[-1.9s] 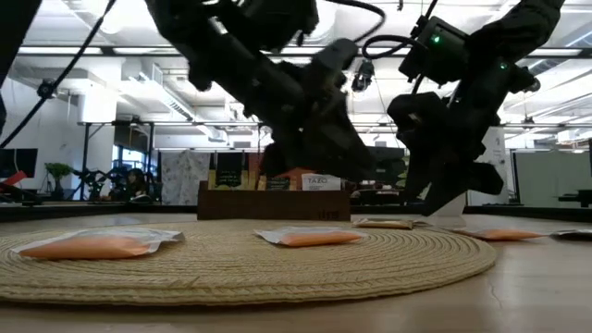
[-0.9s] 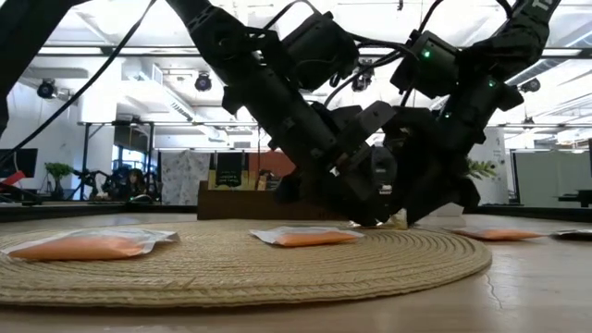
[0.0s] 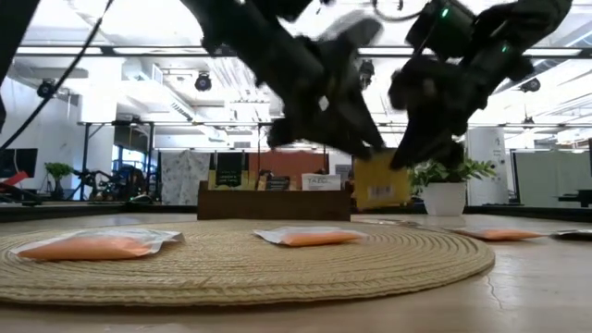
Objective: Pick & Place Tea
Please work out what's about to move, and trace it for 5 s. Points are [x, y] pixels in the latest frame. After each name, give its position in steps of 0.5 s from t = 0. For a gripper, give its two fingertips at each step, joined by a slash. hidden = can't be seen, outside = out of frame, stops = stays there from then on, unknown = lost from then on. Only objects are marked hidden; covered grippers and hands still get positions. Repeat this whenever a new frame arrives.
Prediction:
yellow tea packet: [381, 179] [372, 130] [362, 81] [351, 49] [338, 45] [325, 47] [308, 71] [291, 96] [310, 67] [334, 50] [342, 44]
robot's left gripper: [371, 159]/[383, 150] [325, 49]/[334, 33] [313, 53]/[315, 36] [311, 64]/[313, 47] [314, 59]/[315, 42] [320, 42]/[322, 27] [321, 49]/[321, 49] [273, 92]/[273, 92] [298, 54]/[298, 54] [322, 42]/[322, 42] [326, 38]/[326, 38]
robot's right gripper: [393, 173]/[393, 173] [414, 86]/[414, 86] [389, 57]/[389, 57] [358, 43]/[358, 43] [344, 40]/[344, 40] [343, 44]/[343, 44] [344, 45]/[342, 40] [377, 14]/[372, 26] [352, 12]/[345, 26] [341, 28]/[335, 40] [340, 39]/[339, 42]

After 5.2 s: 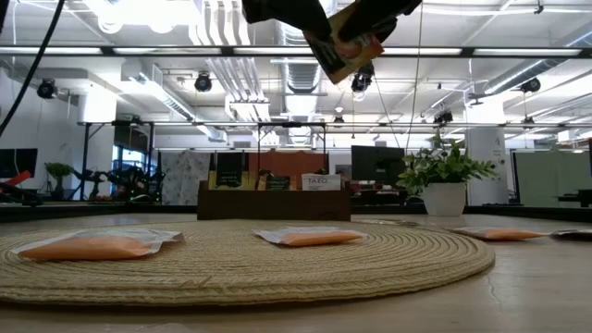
yellow tea packet: [344, 43] [339, 19] hidden hidden hidden hidden hidden [278, 71] [283, 61] stops
robot's left gripper: [327, 37]/[328, 36] [272, 2]/outside outside outside outside outside outside [281, 55]/[281, 55] [282, 51]/[282, 50] [286, 44]/[286, 44] [289, 40]/[289, 40]
robot's right gripper: [341, 42]/[341, 42] [339, 21]/[339, 21] outside outside outside outside outside/[298, 17] [349, 27]/[344, 42] [304, 34]/[299, 44] [299, 35]/[295, 44] [294, 39]/[292, 44]

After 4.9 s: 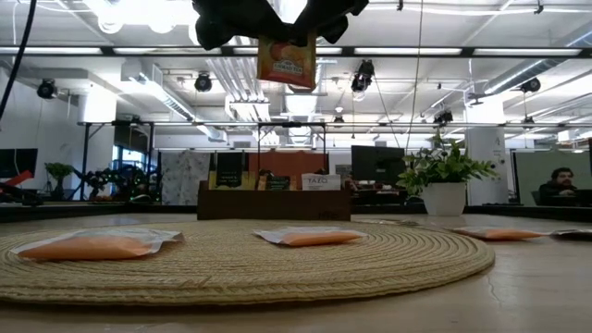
yellow tea packet: [287, 58] [284, 73] [282, 88] [279, 103] [278, 155] [268, 172] [274, 174] [276, 173] [274, 172] [265, 180] [263, 186]
robot's left gripper: [289, 40]/[289, 40] [290, 38]/[290, 38] [274, 50]/[281, 42] [228, 32]/[239, 22] [177, 52]/[185, 47] [170, 79]/[176, 73] [166, 88]/[171, 82] [167, 90]/[172, 84] [167, 90]/[172, 84] [168, 93]/[174, 87] [167, 98]/[173, 92]
robot's right gripper: [294, 38]/[292, 43] [297, 45]/[297, 45] [296, 51]/[296, 51] [287, 90]/[287, 90] [285, 142]/[285, 142] [273, 168]/[273, 168] [286, 163]/[286, 163] [291, 166]/[291, 166] [284, 163]/[284, 163] [278, 171]/[278, 171] [284, 180]/[284, 180]

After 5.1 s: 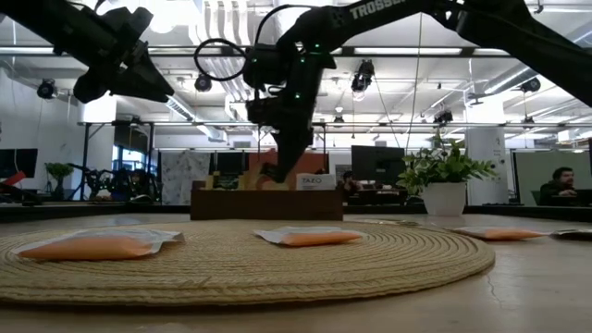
greenish foil tea packet: [392, 222] [392, 222] [392, 222] [392, 222] [392, 222] [394, 222] [412, 224] stops
robot's left gripper: [168, 98]/[173, 93] [169, 103]/[174, 97] [169, 104]/[174, 98] [178, 97]/[182, 92] [210, 108]/[214, 101] [218, 120]/[224, 111] stops
robot's right gripper: [282, 179]/[282, 179] [267, 174]/[270, 174] [274, 162]/[278, 163] [337, 160]/[342, 163] [404, 203]/[408, 206] [402, 225]/[405, 227] [421, 212]/[421, 215] [414, 205]/[414, 208] [411, 204]/[412, 207] [397, 193]/[399, 196] [408, 196]/[409, 200]

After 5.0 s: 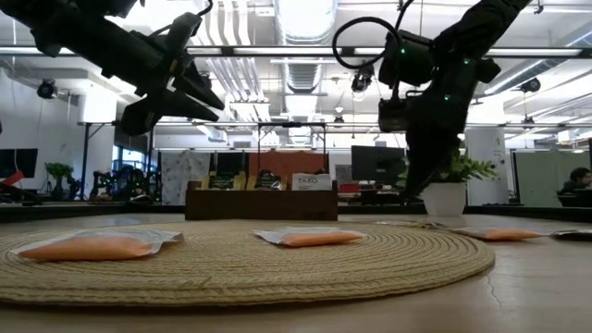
greenish foil tea packet: [412, 224] [412, 224] [412, 224] [409, 224] [405, 223] [399, 223] stops
large orange sachet: [96, 244] [96, 244] [96, 244] [96, 244] [89, 245] [78, 245] stops
robot's left gripper: [218, 118]/[224, 109] [218, 117]/[224, 108] [234, 87]/[238, 75] [235, 80]/[239, 69] [271, 64]/[274, 53] [326, 95]/[329, 85] [348, 124]/[353, 116] [360, 151]/[367, 145] [359, 162]/[366, 156] [358, 164]/[366, 158] [362, 161]/[370, 154]
robot's right gripper: [408, 196]/[409, 200] [428, 205]/[427, 208] [431, 218]/[430, 221] [432, 217]/[432, 221] [435, 218]/[433, 222] [423, 227]/[424, 228] [442, 204]/[442, 201] [434, 183]/[436, 183] [445, 197]/[446, 196] [448, 201]/[449, 199] [448, 201]/[448, 199]

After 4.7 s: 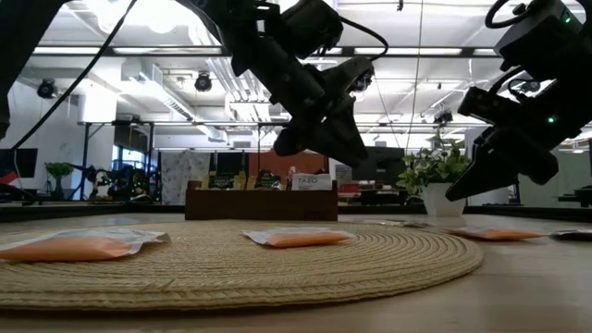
greenish foil tea packet: [398, 223] [398, 223] [398, 223] [398, 223] [398, 223] [398, 223] [395, 223] [397, 223] [415, 224] [433, 225] [440, 226]
large orange sachet: [78, 245] [78, 245] [78, 245] [78, 245] [78, 245] [78, 245] [68, 246] [59, 247] stops
robot's left gripper: [358, 164]/[366, 158] [365, 158]/[374, 150] [366, 157]/[375, 149] [392, 130]/[400, 120] [390, 161]/[398, 153] [360, 158]/[368, 153] [349, 146]/[357, 141] [354, 146]/[362, 141] [410, 163]/[419, 157] [441, 177]/[451, 172] [438, 174]/[447, 169]
robot's right gripper: [448, 201]/[448, 199] [448, 201]/[448, 199] [449, 201]/[448, 199] [450, 203]/[450, 201] [463, 212]/[468, 218] [427, 201]/[432, 208] [407, 213]/[410, 217] [431, 233]/[431, 237] [461, 205]/[459, 209] [481, 181]/[479, 188] [520, 212]/[518, 217]

